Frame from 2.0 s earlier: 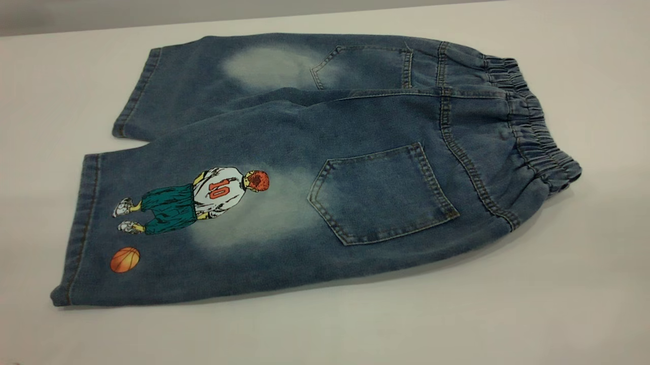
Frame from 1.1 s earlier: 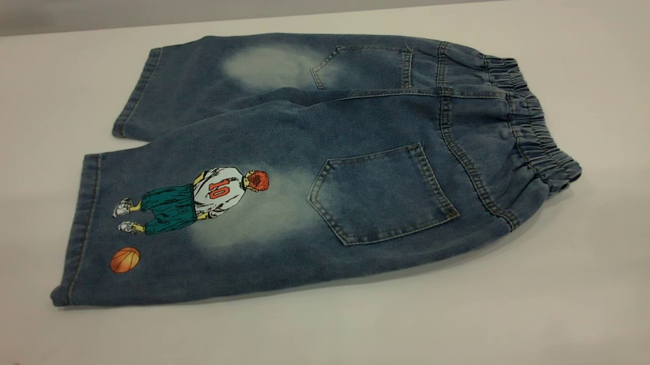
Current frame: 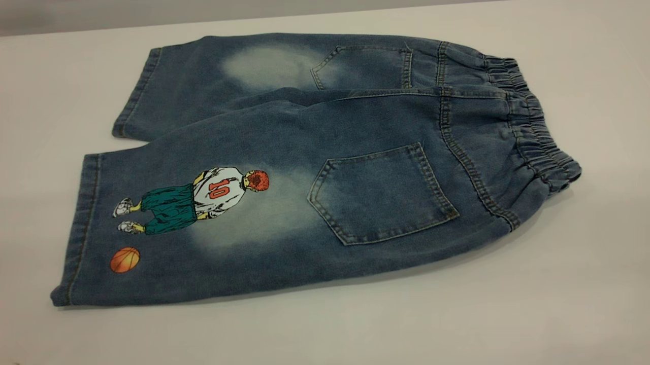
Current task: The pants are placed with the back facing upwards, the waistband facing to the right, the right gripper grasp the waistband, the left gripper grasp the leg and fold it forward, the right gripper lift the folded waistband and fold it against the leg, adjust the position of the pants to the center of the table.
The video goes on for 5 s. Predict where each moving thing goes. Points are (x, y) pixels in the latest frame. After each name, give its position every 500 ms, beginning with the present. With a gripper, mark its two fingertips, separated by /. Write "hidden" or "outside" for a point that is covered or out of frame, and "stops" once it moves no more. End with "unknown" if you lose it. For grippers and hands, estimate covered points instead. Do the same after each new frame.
robot's right gripper: outside outside outside outside outside outside outside/(589, 26) (586, 82)/(605, 116) (590, 143)/(616, 174) (572, 160)/(594, 192) (555, 158)/(572, 190)

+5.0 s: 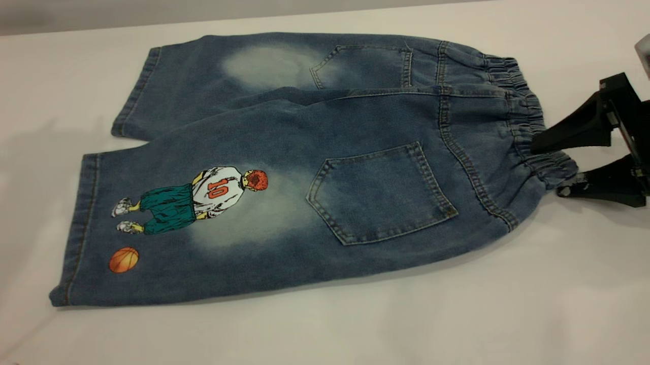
robot's left gripper: outside outside outside outside outside/(55, 95) outside/(55, 219) (21, 300)/(75, 299) (46, 322)/(97, 320) (60, 307)/(110, 302) (79, 302)/(128, 299) (78, 323)/(127, 320)
robot's right gripper: (555, 158)/(572, 190) (561, 174)/(570, 187) (570, 152)/(572, 154) (564, 99)/(565, 101) (548, 96)/(549, 98) (549, 100)/(551, 102) stops

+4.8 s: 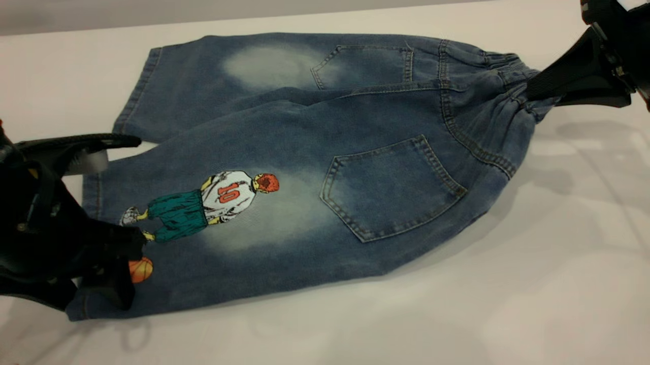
blue denim pants: (304, 162) (303, 162) (300, 164) (301, 147) (304, 106) (302, 78) (301, 71) (303, 68) (306, 64) stops
robot's left gripper: (76, 323)/(126, 320) (87, 320)/(122, 318) (97, 325)/(105, 325) (86, 256)/(95, 256) (111, 96)/(119, 97) (140, 27)/(148, 27) outside outside outside (159, 5)/(164, 6) (154, 6)/(160, 7)
robot's right gripper: (550, 101)/(552, 103) (550, 101)/(552, 103) (550, 102)/(552, 105) (552, 95)/(554, 98) (558, 25)/(560, 27) outside outside outside outside outside/(548, 0) outside/(554, 2)

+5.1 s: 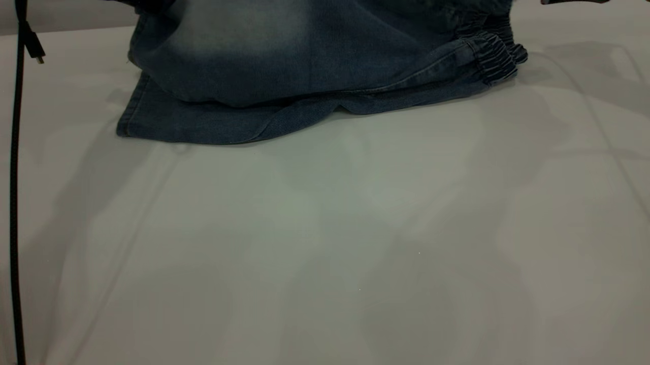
blue denim pants: (306, 63) (301, 64) (301, 71) (301, 71) (301, 71) (301, 71) (301, 71) (297, 71) (292, 70) stops
robot's left gripper: (154, 6)/(160, 7) (152, 1)/(163, 3) outside/(176, 2) outside outside outside outside outside outside outside/(307, 6) (300, 60)/(328, 70)
robot's right gripper: outside/(558, 3) outside/(562, 7) outside/(552, 13) (518, 40)/(537, 66) (511, 42)/(528, 69) (504, 44)/(518, 72) (506, 42)/(517, 64) (505, 47)/(507, 52) (499, 15)/(501, 20) stops

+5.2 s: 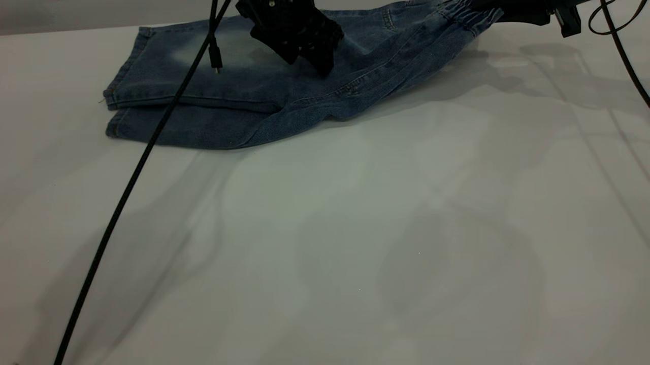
blue denim pants: (287, 71) (278, 69) (271, 69) (263, 70) (253, 70) (241, 69) (230, 69) (223, 72) (223, 75) (219, 78) (207, 81)
robot's left gripper: (301, 62)/(329, 74) (302, 62)/(330, 73) (301, 64)/(329, 76) (270, 43)/(298, 58) (184, 37)/(215, 49) (193, 78)/(222, 89) (193, 80)/(222, 90) (185, 80)/(215, 90) outside outside outside
robot's right gripper: (498, 17)/(501, 22) outside outside outside outside outside outside outside outside outside outside

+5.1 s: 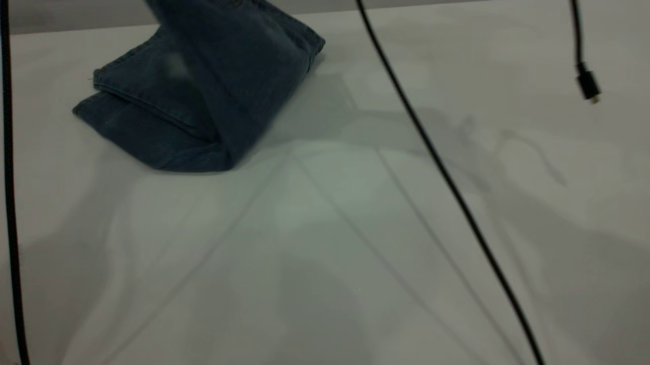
blue denim pants: (204, 82) (202, 88) (200, 93) (199, 94) (199, 94) (199, 94) (199, 94) (199, 95) (210, 101) (254, 117) (305, 137)
robot's left gripper: outside outside outside outside outside outside (180, 2)/(211, 12) (194, 74)/(213, 89) (204, 112)/(223, 126) (261, 128)/(288, 140) (329, 152)/(364, 164)

